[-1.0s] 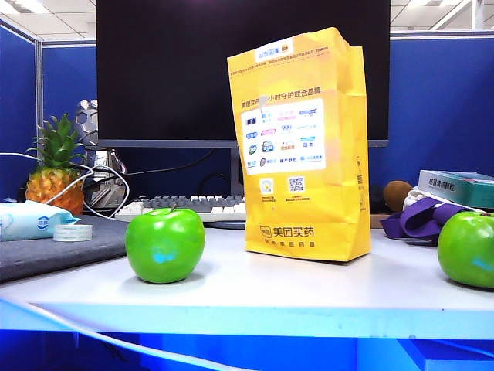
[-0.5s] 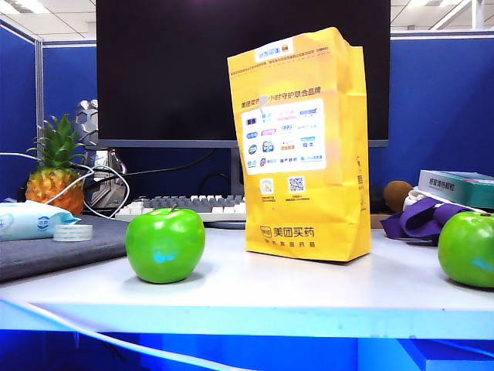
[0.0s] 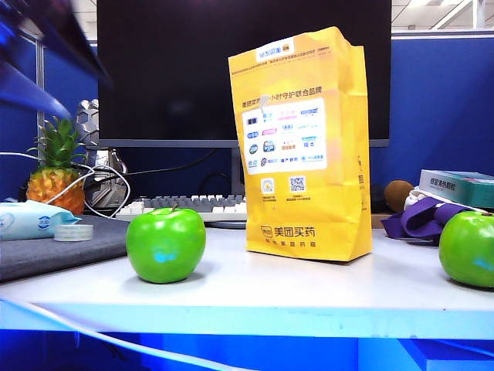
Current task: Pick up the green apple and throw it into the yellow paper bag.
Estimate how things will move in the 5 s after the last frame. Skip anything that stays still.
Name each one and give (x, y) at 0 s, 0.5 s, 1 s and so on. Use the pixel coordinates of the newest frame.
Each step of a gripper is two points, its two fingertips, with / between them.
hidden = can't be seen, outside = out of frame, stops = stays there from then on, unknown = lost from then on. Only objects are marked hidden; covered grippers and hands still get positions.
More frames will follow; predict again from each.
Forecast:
green apple: (165, 245) (165, 245) (165, 245) (156, 242) (152, 244) (162, 175) (177, 83) hidden hidden (289, 10) hidden
yellow paper bag: (303, 147) (303, 147) (303, 147) (303, 147) (303, 147) (303, 147) (303, 147) (303, 147) (303, 147) (303, 147) (315, 146)
robot's left gripper: (69, 111)/(109, 82) (149, 158)/(179, 156) (158, 183)/(186, 179) (168, 220)/(198, 222) (166, 238)/(195, 240) (180, 186)/(198, 185) (182, 42)/(201, 36) outside outside outside outside
robot's right gripper: outside outside/(479, 38) (366, 3)/(398, 79) outside/(375, 77) outside/(376, 76) outside/(374, 66) (348, 15)/(385, 71) (346, 3)/(384, 55) outside/(380, 47) outside outside

